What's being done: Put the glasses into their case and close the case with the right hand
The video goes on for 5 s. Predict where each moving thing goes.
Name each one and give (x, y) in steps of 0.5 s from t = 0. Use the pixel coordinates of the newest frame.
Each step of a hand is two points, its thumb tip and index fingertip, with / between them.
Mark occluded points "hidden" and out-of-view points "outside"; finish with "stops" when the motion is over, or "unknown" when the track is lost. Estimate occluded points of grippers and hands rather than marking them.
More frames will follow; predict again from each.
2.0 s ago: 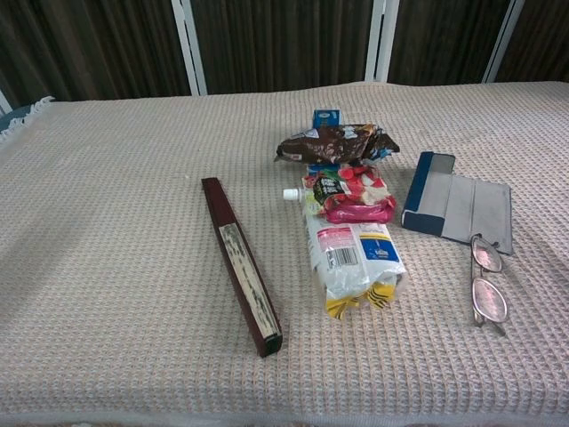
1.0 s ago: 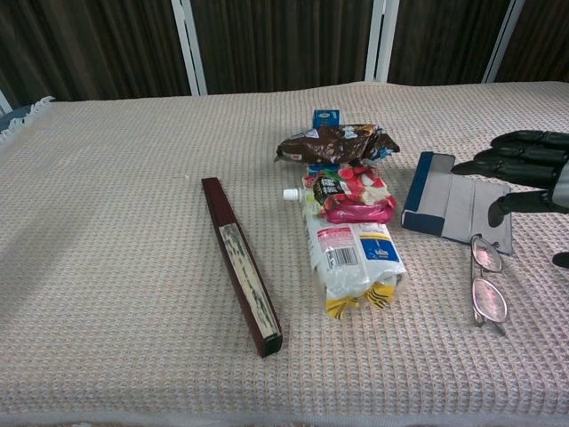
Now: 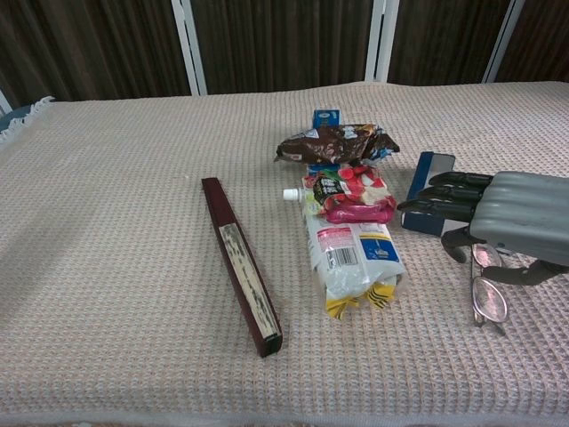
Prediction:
wire-framed glasses: (487, 281) (486, 283) (483, 286) (488, 240) (501, 200) (484, 185) (462, 189) (454, 195) (452, 198) stops
right robot hand: (484, 272)/(462, 261) (487, 278)/(469, 268) (482, 275)/(480, 272) (493, 234)/(491, 231) (507, 195)/(505, 192) (492, 183)/(490, 180) (468, 187)/(465, 184) (452, 186)/(437, 178) (471, 186)/(429, 154) (486, 192)/(433, 148) (474, 197)/(426, 152)

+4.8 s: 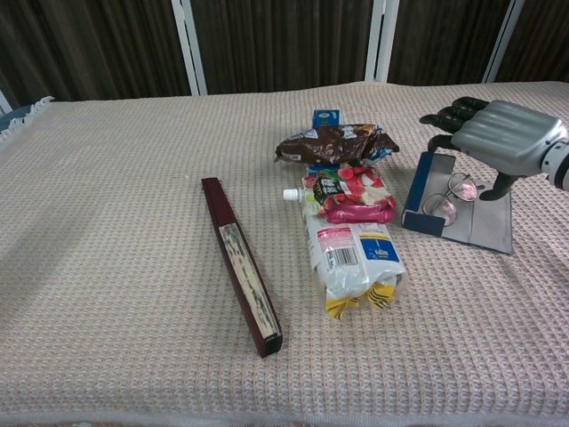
wire-framed glasses: (452, 198) (445, 197) (433, 196) (432, 196) (431, 196) (431, 196) (431, 196) (418, 191) (410, 189) (414, 190) (437, 206)
blue glasses case: (456, 203) (456, 203) (456, 203) (456, 203) (456, 203) (456, 203) (456, 203) (441, 194) (431, 189) (435, 189) (460, 204)
right robot hand: (481, 197)/(431, 153) (463, 197)/(419, 151) (441, 187)/(402, 145) (482, 194)/(443, 154) (517, 209)/(481, 174) (525, 226)/(496, 199) (510, 229)/(485, 207) (487, 211)/(469, 196) (473, 201)/(461, 191) (476, 203)/(469, 194) (507, 213)/(503, 204)

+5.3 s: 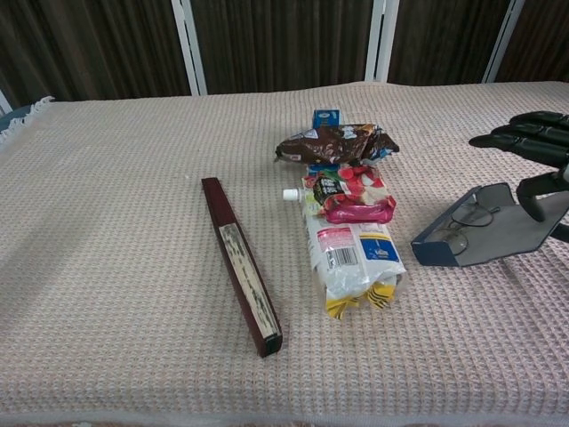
wire-framed glasses: (463, 228) (459, 240) (439, 228) hidden hidden hidden hidden hidden hidden hidden hidden
blue glasses case: (489, 227) (472, 237) (452, 229) (447, 220) (442, 213) (445, 217) (445, 217) (445, 217) (443, 216) (440, 214) (439, 213)
right robot hand: (545, 228)/(541, 220) (509, 236)/(509, 229) (470, 222)/(469, 212) (454, 209)/(451, 198) (438, 197)/(426, 181) (428, 180)/(396, 150) (484, 198)/(442, 164) (482, 222)/(429, 176) (465, 219)/(413, 180) (460, 216)/(417, 185) (455, 216)/(419, 192)

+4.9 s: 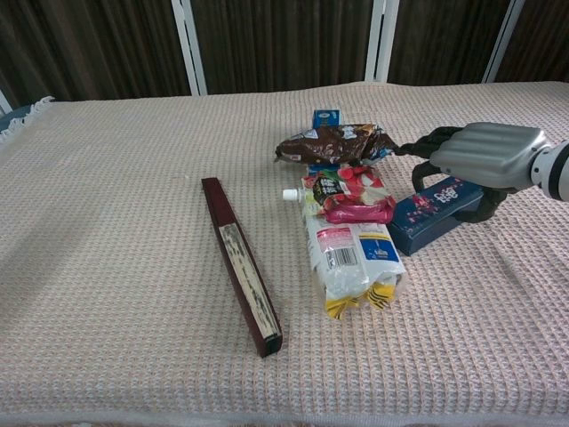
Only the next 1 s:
right robot hand: (454, 215)/(421, 193) (457, 219)/(414, 188) (475, 206)/(413, 140)

